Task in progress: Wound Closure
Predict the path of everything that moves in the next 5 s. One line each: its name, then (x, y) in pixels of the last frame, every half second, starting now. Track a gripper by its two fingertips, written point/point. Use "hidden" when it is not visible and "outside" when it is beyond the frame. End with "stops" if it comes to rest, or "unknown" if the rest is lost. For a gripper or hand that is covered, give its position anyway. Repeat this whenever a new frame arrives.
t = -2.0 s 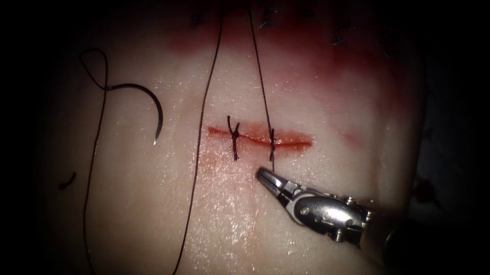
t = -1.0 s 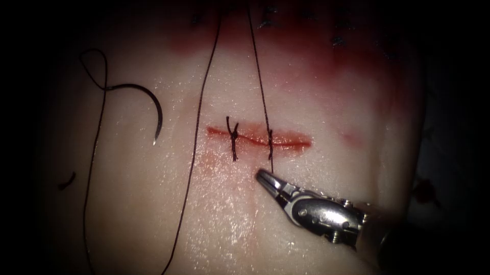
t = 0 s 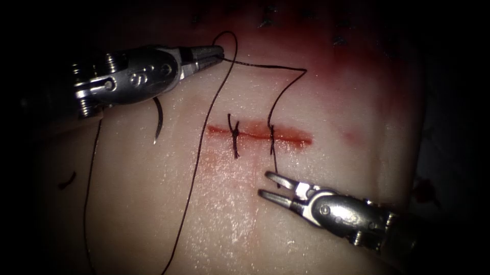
black suture thread: (204, 131) (199, 142) (199, 143) (199, 143) (199, 144) (199, 144) (199, 144) (199, 144) (198, 146) (197, 152) (197, 159)
left gripper: (223, 50)/(224, 57) (226, 121)/(227, 128) (241, 121)/(242, 127) (256, 121)/(257, 127) (257, 118)/(258, 124) (254, 114)/(255, 121) (252, 111)/(252, 118) (252, 115)/(253, 122) (249, 129)/(250, 135) (239, 167)/(240, 174) (227, 211)/(228, 218)
right gripper: (259, 193)/(266, 174) (263, 128)/(266, 121) (256, 132)/(257, 127) (249, 137)/(248, 132) (250, 148)/(257, 151) (254, 161)/(271, 173) (257, 174)/(285, 196) (268, 183)/(278, 192) (268, 172)/(274, 176) (269, 158)/(274, 163) (269, 145)/(275, 150)

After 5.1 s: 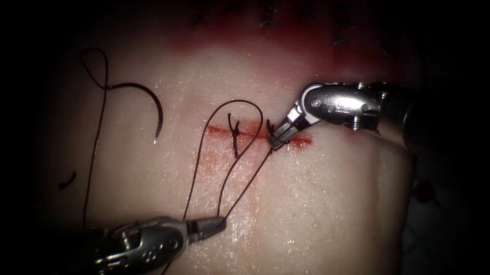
black suture thread: (197, 160) (196, 168) (194, 173) (194, 174) (194, 176) (193, 171) (191, 162) (188, 148) (186, 142) stops
left gripper: (225, 220)/(226, 227) (213, 262)/(214, 269) outside outside outside outside (267, 254)/(267, 258) (258, 173)/(258, 182) (229, 108)/(229, 117) (237, 95)/(237, 103) (248, 112)/(248, 119)
right gripper: (269, 142)/(275, 147) (269, 125)/(274, 129) (269, 121)/(273, 126) (263, 118)/(268, 123) (263, 112)/(268, 118) (256, 86)/(270, 123) (256, 102)/(267, 137) (259, 141)/(261, 147) (228, 152)/(230, 159) (237, 149)/(238, 156) (248, 133)/(248, 140)

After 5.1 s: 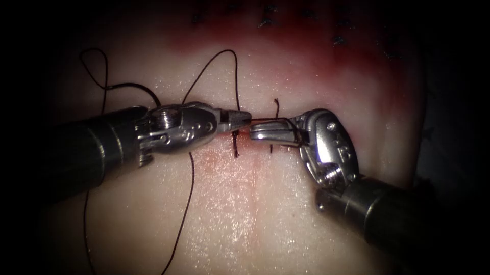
left gripper: (250, 115)/(250, 122) (263, 152)/(263, 158) (267, 156)/(266, 162) (269, 161)/(268, 167) (269, 166)/(268, 172) (267, 170)/(266, 176) (255, 148)/(255, 154) (227, 58)/(228, 65) (224, 12)/(224, 19) (233, 10)/(234, 17) outside
right gripper: (250, 130)/(250, 137) (250, 114)/(248, 121) (272, 99)/(252, 121) (282, 96)/(256, 114) (283, 96)/(258, 109) (270, 101)/(259, 109) (265, 110)/(258, 116) (266, 122)/(260, 128) (264, 115)/(259, 120) (272, 118)/(266, 122) (277, 135)/(259, 150)

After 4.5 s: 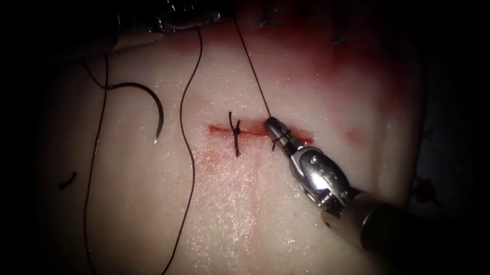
black suture thread: (183, 133) (187, 131) (190, 130) (191, 128) (191, 128) (190, 128) (188, 134) (187, 150) (187, 157) (190, 151) (187, 145)
left gripper: (233, 10)/(234, 17) outside outside (231, 2)/(232, 7) (227, 8)/(229, 14) (219, 9)/(221, 15) (202, 44)/(204, 52) (192, 125)/(194, 137) (207, 143)/(209, 155) (249, 109)/(250, 120) (256, 76)/(258, 85)
right gripper: (272, 118)/(266, 122) (277, 135)/(259, 150) (282, 149)/(253, 173) (284, 144)/(254, 168) (294, 136)/(262, 160) (299, 131)/(268, 156) (305, 137)/(275, 162) (304, 144)/(284, 162) (280, 136)/(277, 142) (254, 106)/(253, 112) (250, 151)/(250, 159)

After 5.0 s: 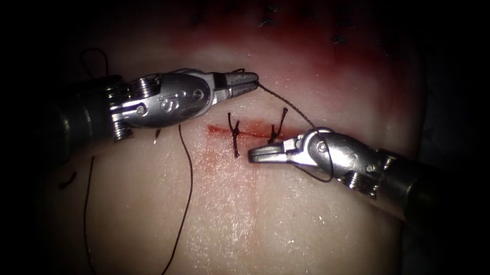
black suture thread: (187, 145) (186, 145) (185, 145) (186, 147) (186, 147) (186, 146) (185, 141) (182, 134) stops
left gripper: (256, 76)/(258, 85) (265, 108)/(265, 116) (273, 141)/(273, 147) (279, 153)/(279, 159) (277, 155)/(277, 162) (268, 145)/(269, 152) (242, 87)/(243, 93) (222, 18)/(224, 23) (238, 2)/(240, 8) outside outside
right gripper: (250, 151)/(250, 159) (264, 122)/(253, 141) (279, 92)/(256, 124) (296, 86)/(271, 106) (292, 93)/(271, 112) (283, 107)/(271, 120) (275, 129)/(271, 135) (272, 146)/(269, 151) (269, 153)/(266, 158) (273, 151)/(269, 157) (278, 150)/(270, 158)

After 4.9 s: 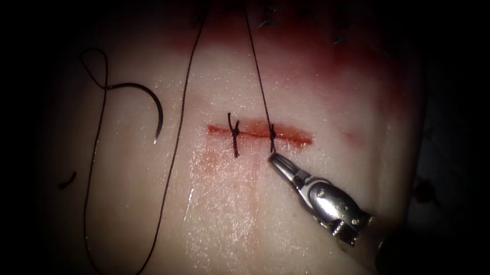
black suture thread: (178, 134) (183, 134) (186, 135) (187, 137) (189, 139) (192, 141) (192, 141) (191, 144) (190, 147) (180, 171) (162, 196)
left gripper: outside outside outside (240, 0)/(247, 2) (234, 0)/(240, 8) (247, 2)/(253, 14) (246, 4)/(252, 16) (230, 24)/(236, 36) (213, 44)/(219, 57) (235, 179)/(239, 190) outside
right gripper: (274, 154)/(269, 159) (292, 132)/(273, 153) (301, 118)/(274, 148) (297, 114)/(272, 144) (276, 108)/(255, 140) (257, 98)/(236, 130) (247, 96)/(230, 125) (260, 101)/(242, 132) (272, 106)/(253, 139) (330, 105)/(310, 138) (362, 106)/(343, 137)

